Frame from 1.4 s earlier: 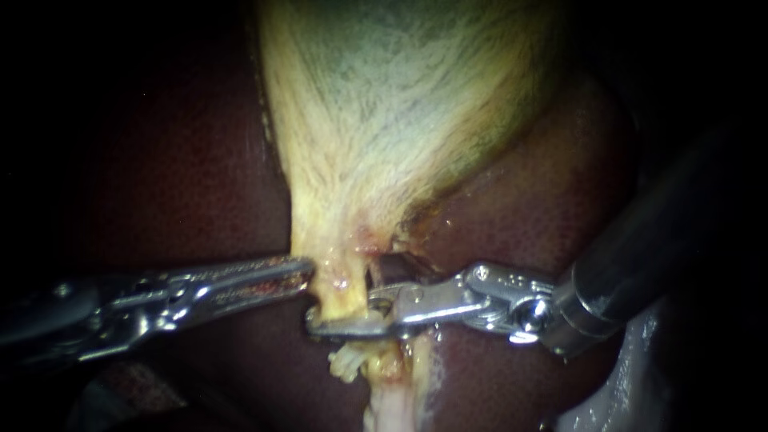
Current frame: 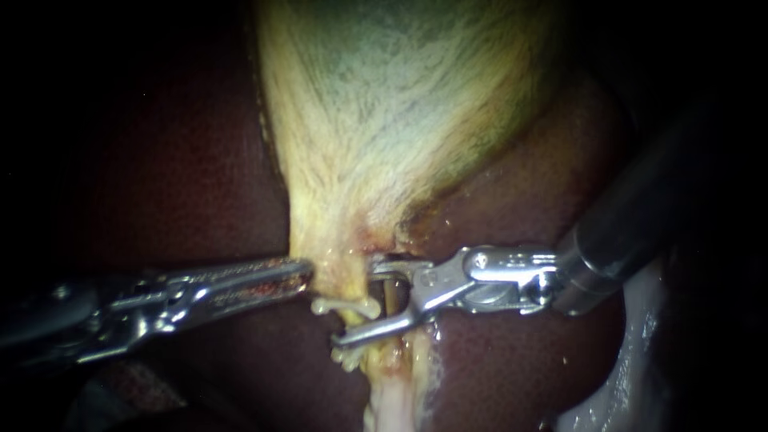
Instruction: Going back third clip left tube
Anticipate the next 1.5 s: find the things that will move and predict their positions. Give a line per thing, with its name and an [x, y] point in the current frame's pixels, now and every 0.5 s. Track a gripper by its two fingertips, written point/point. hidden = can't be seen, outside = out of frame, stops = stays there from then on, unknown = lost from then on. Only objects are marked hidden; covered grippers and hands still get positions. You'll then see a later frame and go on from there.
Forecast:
white surgical clip: [346, 307] [348, 312] [351, 311] [362, 305]
left gripper: [313, 266]/[308, 283] [312, 266]/[307, 284] [316, 263]/[311, 281] [332, 254]/[328, 274]
right gripper: [371, 264]/[334, 342] [387, 279]/[397, 348] [429, 239]/[435, 315] [445, 230]/[452, 306]

